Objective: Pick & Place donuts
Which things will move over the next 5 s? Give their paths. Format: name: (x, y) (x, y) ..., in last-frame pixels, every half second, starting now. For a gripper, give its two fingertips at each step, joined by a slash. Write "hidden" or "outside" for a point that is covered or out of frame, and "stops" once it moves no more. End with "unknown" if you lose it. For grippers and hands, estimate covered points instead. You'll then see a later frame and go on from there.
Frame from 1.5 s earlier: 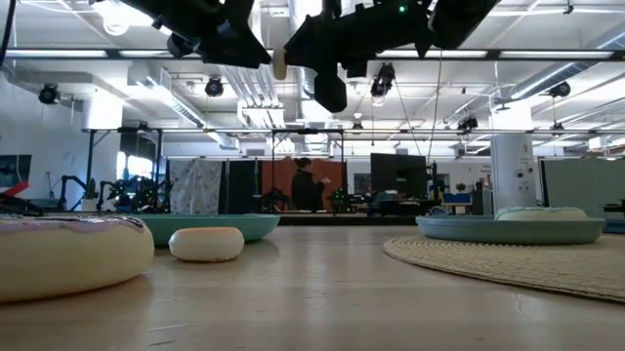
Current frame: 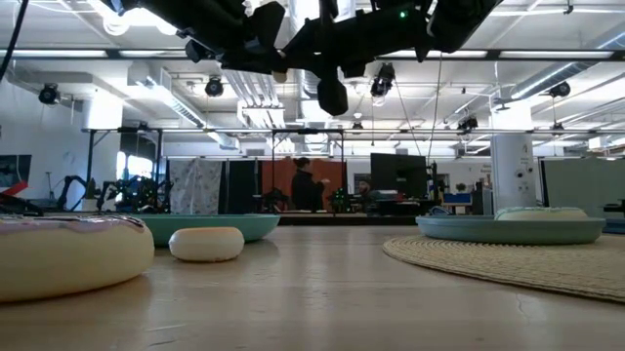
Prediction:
small yellow-topped donut: (279, 66) (268, 91) (257, 115) (253, 196) (245, 214) (227, 214) (230, 221) stops
green plate: (185, 229) (185, 229) (185, 229) (185, 229) (181, 229) (166, 229) stops
robot's left gripper: (276, 67)/(285, 66) (278, 72)/(278, 72) (256, 116)/(256, 116) (249, 200)/(249, 200) (240, 220)/(240, 221) (221, 222)/(215, 230) (225, 174)/(220, 177) (189, 104)/(185, 92) (160, 125)/(159, 113) (157, 127)/(156, 116) (157, 129)/(155, 118)
robot's right gripper: (275, 64)/(275, 64) (269, 52)/(272, 71) (301, 45)/(311, 74) (352, 49)/(365, 71) (352, 53)/(365, 75) (352, 53)/(365, 75) (352, 53)/(365, 76) (324, 104)/(337, 129) (256, 156)/(258, 177) (225, 232)/(217, 227) (205, 204)/(201, 197)

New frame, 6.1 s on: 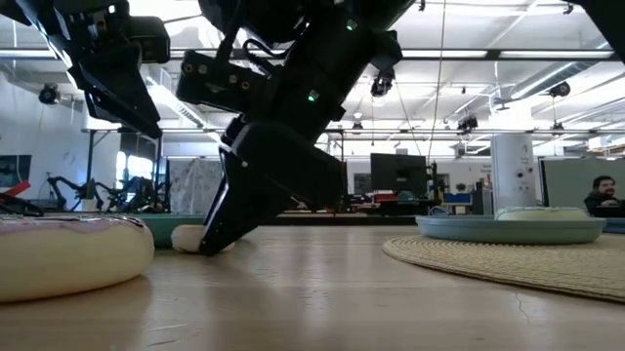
small orange-topped donut: (202, 239) (233, 173) (265, 107) (272, 60) (270, 52) (271, 53) (271, 53) (270, 53) (264, 61) (248, 77) (236, 123)
robot's left gripper: (157, 130)/(156, 119) (157, 130)/(156, 119) (174, 118)/(175, 108) (237, 48)/(240, 42) (251, 45)/(258, 45) (264, 44)/(272, 45) (266, 56)/(274, 58) (263, 60)/(271, 63) (269, 60)/(270, 60) (261, 77)/(261, 78) (208, 153)/(207, 153)
robot's right gripper: (212, 253)/(211, 241) (232, 238)/(233, 238) (261, 106)/(261, 107) (273, 47)/(273, 48) (272, 49)/(272, 50) (274, 53)/(274, 53) (272, 50)/(272, 51) (269, 47)/(269, 48) (269, 57)/(269, 59) (259, 44)/(260, 72) (297, 69)/(313, 102)

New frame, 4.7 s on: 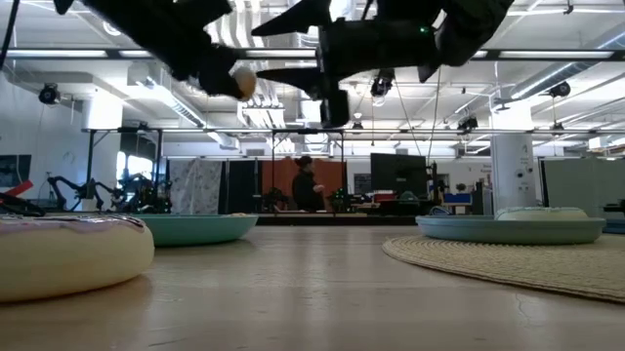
small orange-topped donut: (242, 84) (231, 149) (221, 214) (216, 215) (216, 218) stops
robot's left gripper: (241, 90)/(241, 90) (213, 177)/(213, 177) (207, 231)/(207, 231) (200, 229)/(197, 231) (189, 199)/(179, 204) (44, 186)/(32, 181) (3, 192)/outside outside outside outside outside
robot's right gripper: (252, 39)/(256, 73) (325, 73)/(342, 101) (331, 66)/(348, 94) (331, 66)/(347, 94) (331, 66)/(347, 94) (332, 69)/(349, 96) (333, 70)/(349, 98) (333, 74)/(350, 100) (334, 77)/(350, 103) (334, 78)/(350, 103) (333, 72)/(350, 99)

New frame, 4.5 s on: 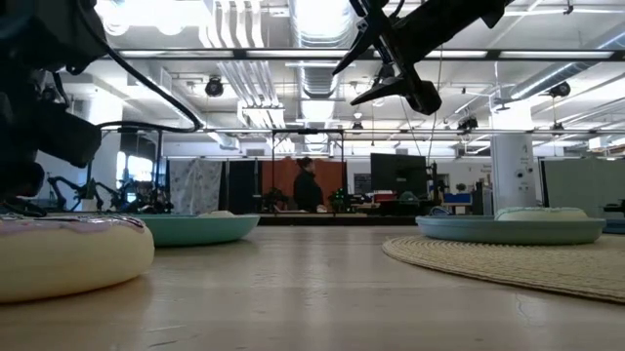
large pink-frosted donut: hidden (41, 171) (103, 132) (160, 111) (186, 120) (206, 110) (221, 106) (242, 121) (351, 151) (458, 189) (466, 206)
robot's left gripper: outside outside (134, 136)/(134, 136) (183, 127)/(183, 127) (194, 128)/(194, 128) (212, 124)/(212, 124) (228, 118)/(229, 115) (222, 136)/(225, 120) (179, 142)/(180, 124) (176, 138)/(179, 121) (176, 144)/(180, 127)
robot's right gripper: (334, 78)/(350, 103) (333, 72)/(350, 99) (273, 55)/(286, 94) (207, 52)/(221, 97) (221, 78)/(241, 121) (221, 80)/(241, 123) (227, 91)/(239, 117) (243, 116)/(245, 120) (356, 140)/(358, 142) (463, 180)/(465, 181) (468, 203)/(471, 204)

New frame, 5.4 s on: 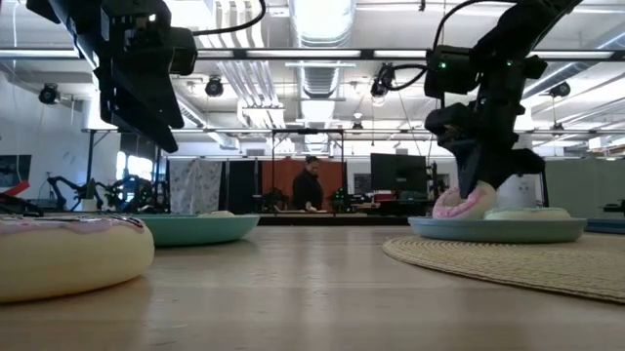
large pink-frosted donut: (465, 206) (490, 206) (498, 208) (507, 209) stops
large purple-frosted striped donut: (47, 258) (47, 258) (47, 258) (47, 258) (47, 258) (47, 258) (66, 250) (200, 201) (433, 143) (495, 203) (493, 208)
large mint-frosted donut: (527, 218) (556, 218) (564, 219) (572, 219) stops
blue plate: (497, 230) (525, 231) (533, 231) (539, 232) stops
robot's left gripper: (175, 145)/(180, 128) (161, 143)/(162, 120) (138, 137)/(134, 110) (117, 157)/(102, 129) (109, 212)/(93, 189) (100, 230)/(78, 206) (94, 269)/(72, 261) (224, 183)/(224, 182) (437, 143)/(437, 143) (471, 203)/(477, 200) (429, 178)/(449, 170)
robot's right gripper: (464, 198)/(476, 204) (490, 198)/(503, 202) (509, 198)/(529, 204) (507, 176)/(535, 188) (500, 129)/(525, 151) (501, 107)/(520, 134) (489, 100)/(505, 128) (484, 90)/(499, 120) (475, 50)/(487, 83) (478, 48)/(488, 80) (480, 48)/(488, 79)

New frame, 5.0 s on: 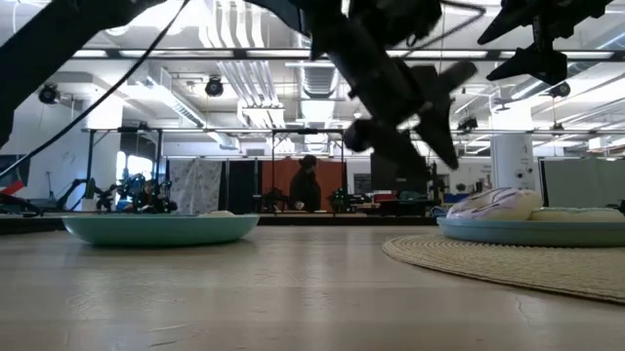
robot's left gripper: (429, 178)/(449, 170) (372, 120)/(386, 106) (284, 57)/(283, 29) (196, 63)/(189, 38) (173, 96)/(164, 74) (175, 97)/(168, 74) (167, 96)/(157, 81) (157, 100)/(146, 88) stops
robot's right gripper: (480, 48)/(488, 79) (487, 5)/(482, 47) outside/(493, 38) (489, 81)/(482, 110) (487, 113)/(482, 139) stops

